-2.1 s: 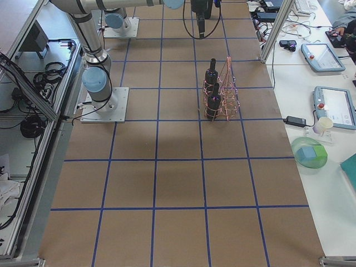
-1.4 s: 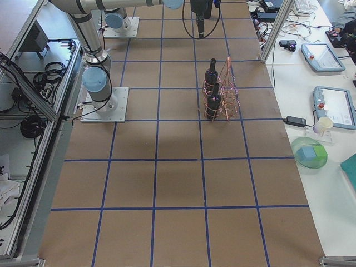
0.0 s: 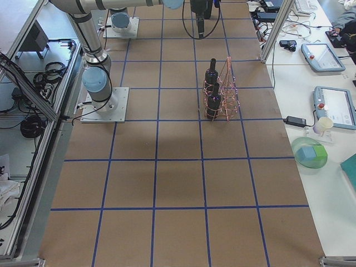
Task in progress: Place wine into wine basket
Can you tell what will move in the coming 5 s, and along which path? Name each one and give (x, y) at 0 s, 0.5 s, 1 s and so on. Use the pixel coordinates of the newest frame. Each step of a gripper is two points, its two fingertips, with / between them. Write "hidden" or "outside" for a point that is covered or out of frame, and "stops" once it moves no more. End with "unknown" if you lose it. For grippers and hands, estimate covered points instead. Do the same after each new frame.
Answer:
dark wine bottle: (207, 6) (207, 6) (207, 6) (207, 6) (207, 6) (207, 6) (208, 5) (208, 6) (204, 14) (197, 23) (190, 32)
robot's left gripper: outside outside outside outside outside outside outside outside outside (195, 6)/(195, 9) (185, 18)/(185, 20)

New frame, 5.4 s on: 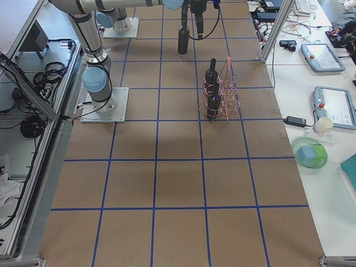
dark wine bottle: (184, 38) (182, 41) (181, 43) stops
robot's left gripper: (183, 22)/(182, 25) (181, 25)/(180, 28) (181, 27)/(180, 29) (180, 28)/(180, 31) (181, 21)/(179, 28) (188, 3)/(188, 10) outside stops
robot's right gripper: (199, 27)/(200, 38) (199, 27)/(200, 38) (199, 28)/(200, 38) (199, 28)/(200, 39) (199, 28)/(200, 38) (197, 27)/(198, 37) (193, 18)/(193, 28) (185, 21)/(185, 30) (181, 28)/(180, 36) (179, 29)/(179, 36) (179, 31)/(179, 34)

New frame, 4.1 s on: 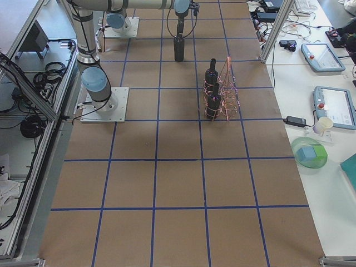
dark wine bottle: (179, 45) (179, 45) (180, 44) (183, 52) (188, 64) (193, 76) (209, 75) (215, 76) (216, 79) (215, 84) (214, 89)
robot's right gripper: (180, 28)/(180, 37) (179, 29)/(179, 36) (179, 30)/(179, 34) (180, 30)/(180, 34) (186, 46)/(187, 49) (192, 60)/(194, 64) (210, 56)/(212, 59) (220, 59)/(222, 63) (217, 62)/(219, 66) (217, 65)/(220, 69) (217, 73)/(219, 77)

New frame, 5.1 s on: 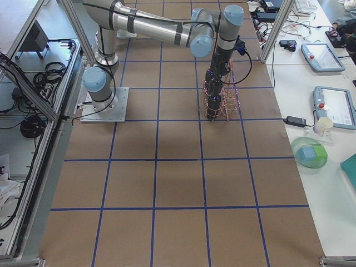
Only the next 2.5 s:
robot's right gripper: (217, 74)/(219, 78) (214, 64)/(220, 74) (196, 42)/(201, 53) (186, 25)/(189, 36) (189, 21)/(191, 31) (191, 21)/(192, 31)

